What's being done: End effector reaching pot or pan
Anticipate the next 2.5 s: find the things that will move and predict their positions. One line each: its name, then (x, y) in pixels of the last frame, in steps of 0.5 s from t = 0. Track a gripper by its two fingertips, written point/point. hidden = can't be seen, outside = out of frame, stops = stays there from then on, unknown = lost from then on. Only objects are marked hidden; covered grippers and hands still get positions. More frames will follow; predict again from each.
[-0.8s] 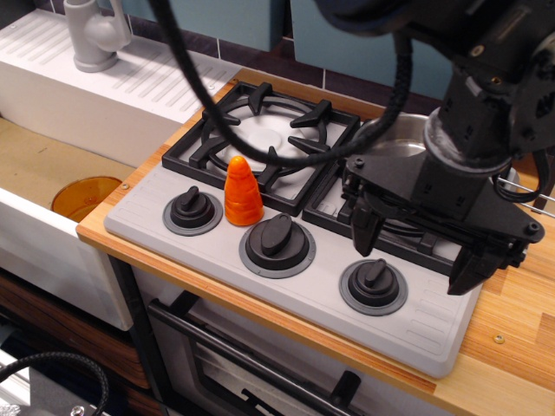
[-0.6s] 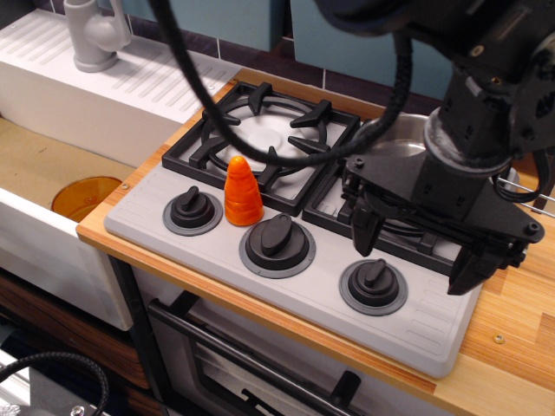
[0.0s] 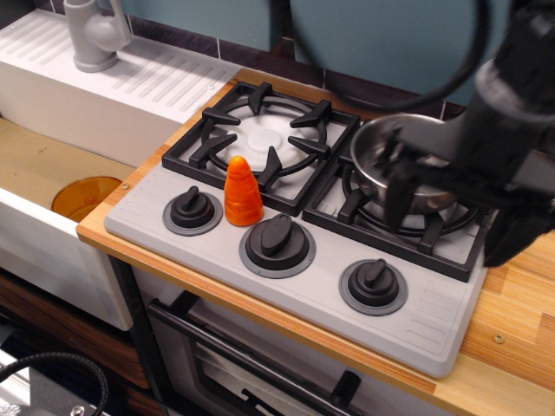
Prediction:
black robot gripper: (393, 228)/(491, 264) (402, 189)/(494, 223) (393, 153)/(474, 181) (370, 139)/(444, 167) (343, 117)/(410, 145) (325, 122)/(386, 151)

